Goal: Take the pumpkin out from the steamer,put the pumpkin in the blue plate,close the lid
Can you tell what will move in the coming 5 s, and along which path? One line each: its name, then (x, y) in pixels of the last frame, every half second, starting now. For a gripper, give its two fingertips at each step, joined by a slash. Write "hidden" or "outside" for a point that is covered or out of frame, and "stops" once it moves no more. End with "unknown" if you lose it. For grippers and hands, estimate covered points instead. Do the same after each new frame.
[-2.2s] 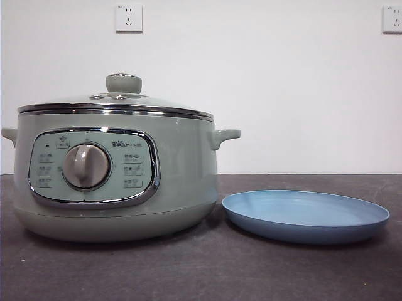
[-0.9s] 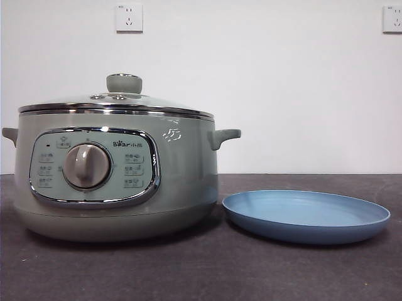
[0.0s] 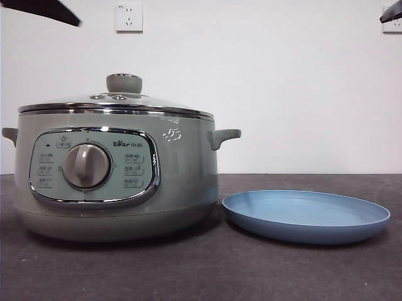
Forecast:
glass steamer lid with knob: (117, 100) (117, 100) (117, 100) (117, 99) (101, 55) (80, 2) hidden hidden hidden hidden hidden
small orange pumpkin: hidden hidden hidden hidden hidden hidden hidden hidden (145, 117) (311, 41) (306, 145)
left gripper: (80, 24)/(110, 0) (111, 81)/(150, 68) (109, 93)/(144, 89) (111, 93)/(141, 91) outside outside outside outside outside outside outside
right gripper: (371, 0)/(381, 21) (376, 0)/(386, 27) (377, 0)/(387, 29) (378, 0)/(388, 30) (324, 0)/(345, 34) (258, 1)/(292, 39) (137, 50)/(193, 77) (106, 152)/(169, 159) (116, 120)/(161, 117) (283, 50)/(336, 29) (277, 150)/(330, 136)

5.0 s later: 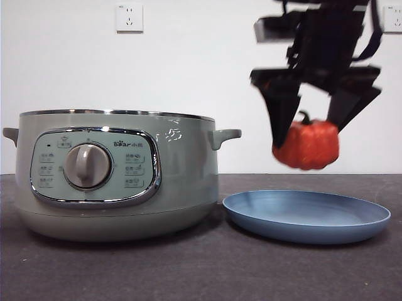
glass steamer lid with knob: hidden hidden hidden (79, 14) (101, 67) (116, 95) (119, 100) stops
small orange pumpkin: (306, 143) (300, 193) (308, 199) stops
left gripper: outside outside outside outside (97, 50)/(128, 52) (111, 85)/(143, 86) (113, 93)/(148, 91) (106, 85)/(146, 81) (83, 45)/(117, 36) (32, 26)/(41, 0) outside
right gripper: (277, 148)/(330, 134) (270, 197)/(324, 187) (272, 179)/(336, 175) (288, 55)/(343, 63) outside outside outside outside outside (386, 0)/(396, 22) outside

